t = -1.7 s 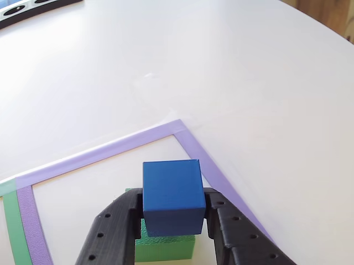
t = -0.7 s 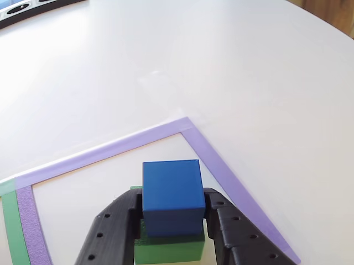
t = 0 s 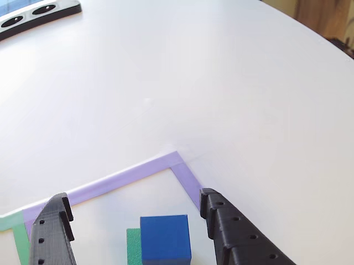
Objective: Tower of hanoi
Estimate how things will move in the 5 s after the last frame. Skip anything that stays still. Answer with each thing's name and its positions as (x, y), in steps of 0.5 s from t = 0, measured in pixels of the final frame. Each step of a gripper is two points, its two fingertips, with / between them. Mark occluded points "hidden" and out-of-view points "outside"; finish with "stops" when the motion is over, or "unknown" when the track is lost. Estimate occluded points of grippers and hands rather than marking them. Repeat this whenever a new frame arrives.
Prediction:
small blue cube: (165, 245) (187, 177) (209, 109) (240, 102) (280, 131) (317, 158) (332, 157) (350, 161) hidden hidden hidden
orange cube: hidden hidden (94, 128) (101, 130) (107, 159) (110, 188) (102, 193) (110, 196) (118, 198) (127, 198) (139, 199)
green cube: (153, 251) (178, 183) (202, 115) (232, 108) (267, 141) (300, 174) (315, 177) (337, 182) (347, 187) hidden hidden
black robot gripper: (63, 194)/(205, 189) (109, 193)/(205, 189) (156, 191)/(205, 189) (54, 199)/(205, 189) (13, 215)/(205, 189) (0, 229)/(205, 189) (0, 229)/(205, 189) (0, 229)/(205, 189) (0, 227)/(205, 189) (7, 216)/(205, 189) (23, 203)/(205, 189)

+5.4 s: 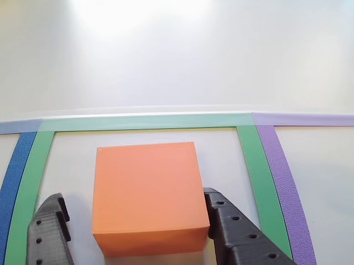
green cube: hidden hidden hidden hidden (308, 123) (322, 151) (347, 198) hidden hidden hidden hidden
black robot gripper: (58, 194)/(205, 189) (92, 190)/(206, 189) stops

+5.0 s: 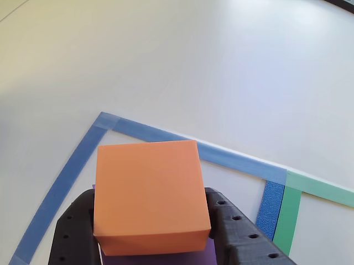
small blue cube: hidden hidden hidden hidden (315, 212) (227, 136) (137, 118) (94, 130) (95, 167) (97, 203) (114, 206)
orange cube: (151, 198) (151, 198) (145, 199) (137, 263) (84, 191) (39, 170) (1, 213) hidden hidden hidden hidden
green cube: hidden hidden hidden hidden (305, 212) (220, 140) (135, 125) (95, 139) (96, 179) (97, 219) (112, 224)
black robot gripper: (92, 190)/(206, 189) (92, 190)/(206, 189) (34, 200)/(205, 189) (101, 190)/(205, 189) (171, 192)/(205, 189) (173, 192)/(205, 189) (167, 192)/(205, 189) (87, 191)/(205, 189) (47, 199)/(205, 189) (7, 207)/(205, 189) (7, 207)/(205, 189)

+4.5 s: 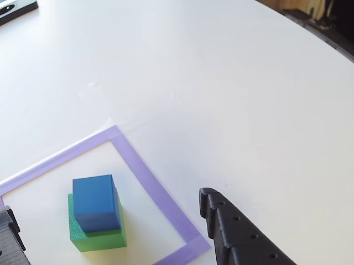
small blue cube: (97, 203) (114, 206) (139, 210) (162, 208) (166, 198) (172, 200) stops
orange cube: hidden hidden hidden hidden hidden hidden hidden hidden (12, 172) (11, 161) (2, 184)
green cube: (97, 219) (112, 224) (134, 230) (154, 228) (154, 219) (154, 221) (167, 205) (182, 184) (222, 126) (280, 134) (327, 172)
black robot gripper: (7, 207)/(205, 189) (7, 207)/(205, 189) (29, 202)/(205, 189) (74, 192)/(205, 189) (102, 190)/(205, 189) (133, 190)/(205, 189) (139, 190)/(205, 189) stops

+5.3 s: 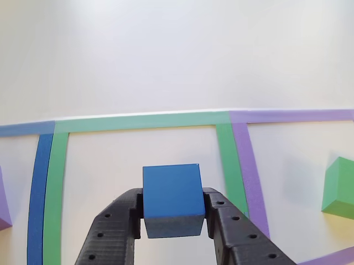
small blue cube: (173, 200) (173, 200) (173, 201) (173, 201) (163, 229) (152, 243) (102, 182) (35, 125) hidden hidden hidden
orange cube: hidden hidden hidden hidden hidden (8, 225) (8, 199) hidden hidden hidden hidden
green cube: (341, 188) hidden hidden hidden hidden (322, 230) (243, 156) (138, 72) (98, 112) (101, 159) (115, 182)
black robot gripper: (139, 190)/(205, 189) (139, 190)/(205, 189) (126, 190)/(205, 189) (113, 189)/(205, 189) (82, 193)/(205, 189) (159, 191)/(205, 189) (170, 192)/(205, 189) (134, 192)/(205, 189) (46, 198)/(205, 189) (23, 203)/(205, 189) (14, 205)/(205, 189)

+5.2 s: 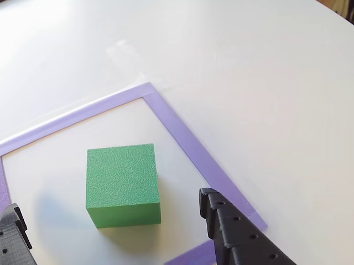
small blue cube: hidden hidden hidden hidden hidden (8, 261) (54, 230) (139, 152) (216, 119) (272, 164) (293, 232)
orange cube: hidden hidden hidden hidden hidden hidden hidden hidden (97, 93) (126, 111) (113, 171)
green cube: (123, 185) (126, 203) (139, 206) (152, 209) (161, 210) stops
black robot gripper: (14, 205)/(205, 189) (14, 205)/(205, 189) (52, 199)/(205, 189) (91, 193)/(206, 189) (114, 190)/(206, 189) stops

